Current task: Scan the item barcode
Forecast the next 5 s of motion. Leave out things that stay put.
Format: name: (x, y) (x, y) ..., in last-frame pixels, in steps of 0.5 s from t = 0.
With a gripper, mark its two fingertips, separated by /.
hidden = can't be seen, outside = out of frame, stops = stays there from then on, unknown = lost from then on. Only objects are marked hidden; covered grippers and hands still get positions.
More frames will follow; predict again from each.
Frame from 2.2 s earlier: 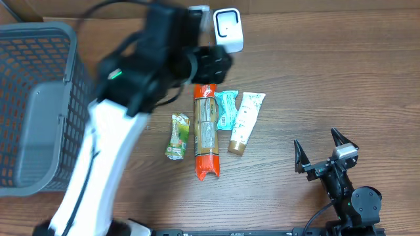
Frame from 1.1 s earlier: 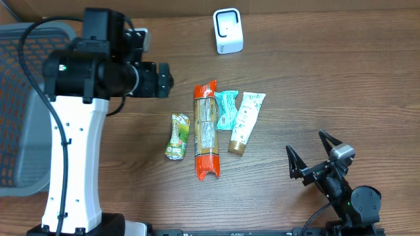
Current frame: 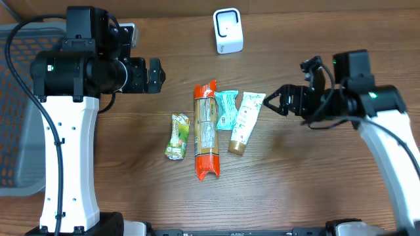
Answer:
white tube with gold cap: (246, 122) (246, 122) (246, 122) (247, 123) (251, 127) (273, 113) (278, 122) (263, 125) (267, 128) (270, 129) (271, 129)
robot's right gripper: (264, 104)/(287, 108) (243, 120)/(265, 126) (237, 126)/(261, 130) (234, 130)/(250, 134) (244, 134)/(248, 136) (275, 123)/(278, 123) (278, 134)/(286, 132) (244, 132)/(264, 130) (265, 110)/(291, 121) (258, 127)/(281, 140) (265, 131)/(273, 136)

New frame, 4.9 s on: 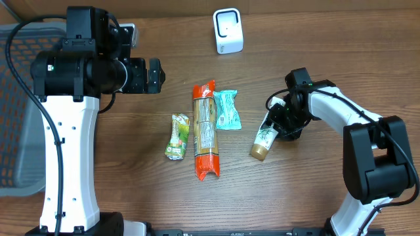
white tube with gold cap: (269, 128) (280, 132) (298, 130) (291, 133) (284, 132) (282, 131) (282, 131) (282, 131) (287, 131) (298, 125) (308, 116)
robot's right gripper: (263, 130)/(274, 137) (281, 134)/(282, 135) (305, 132)/(306, 132) (301, 136)/(303, 136) (252, 138)/(275, 136) (245, 107)/(274, 111) (274, 123)/(299, 131) (275, 130)/(295, 135) (250, 155)/(272, 156) (286, 136)/(310, 142) (289, 116)/(306, 129)

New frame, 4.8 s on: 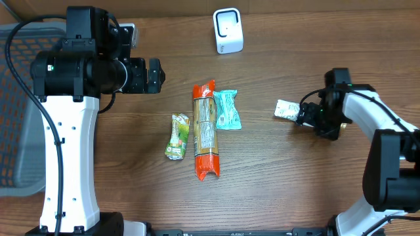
white tube with gold cap: (308, 116) (308, 117) (308, 116) (299, 119) (283, 128) (283, 128) (283, 128) (283, 128) (282, 128) (281, 127) (279, 126)
robot's right gripper: (296, 124)/(318, 134) (293, 107)/(308, 127) (290, 114)/(300, 132) (283, 134)/(283, 134) (286, 141)/(299, 145) (281, 129)/(296, 136) (280, 127)/(292, 133) (279, 128)/(292, 134) (276, 128)/(289, 134) (278, 129)/(289, 134) (277, 128)/(285, 132)

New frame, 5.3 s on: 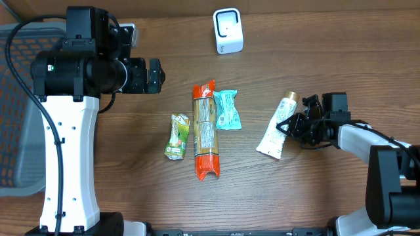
white tube with gold cap: (278, 126) (278, 125) (275, 130) (272, 135) (277, 136) (273, 123) (260, 96) (259, 62) (253, 23) (239, 13) (245, 16)
robot's right gripper: (279, 130)/(283, 132) (279, 130)/(280, 131) (276, 134)/(277, 135) (273, 139)/(274, 140) (277, 139)/(277, 139) (274, 130)/(274, 130) (262, 101)/(262, 101) (270, 56)/(270, 56) (254, 33)/(255, 33) (254, 20)/(255, 20) (251, 23)/(251, 22)

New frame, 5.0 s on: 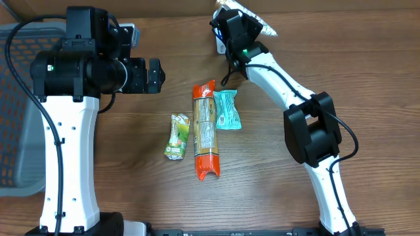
white tube with gold cap: (245, 16) (256, 29) (284, 63) (313, 97) (350, 104) (360, 116) (364, 121) stops
teal packet: (227, 109) (227, 109) (227, 109) (227, 109) (227, 109) (227, 109) (227, 109) (228, 110) (232, 111) (236, 112) (242, 111)
robot's right gripper: (251, 23)/(251, 22) (250, 37)/(250, 36) (296, 44)/(296, 44) (314, 101)/(314, 101) (353, 106)/(354, 106) (352, 110)/(359, 125) (349, 80)/(363, 94) (237, 78)/(250, 77) (228, 92)/(242, 88) (230, 96)/(232, 96) (267, 92)/(267, 92)

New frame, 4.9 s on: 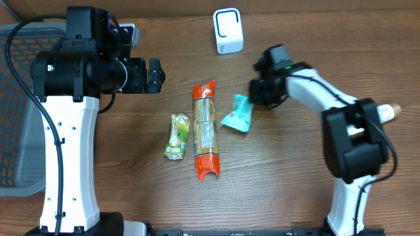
teal packet: (240, 113) (254, 104) (266, 97) (264, 98) (262, 100) (258, 100) (256, 96) (262, 78) (267, 61) (272, 47) hidden
robot's right gripper: (254, 98)/(254, 98) (273, 92)/(287, 95) (275, 74)/(296, 67) (268, 97)/(284, 92) (266, 103)/(284, 103) (267, 97)/(279, 98) (263, 102)/(263, 102) (271, 83)/(271, 83) (284, 80)/(284, 80) (292, 19)/(292, 19) outside

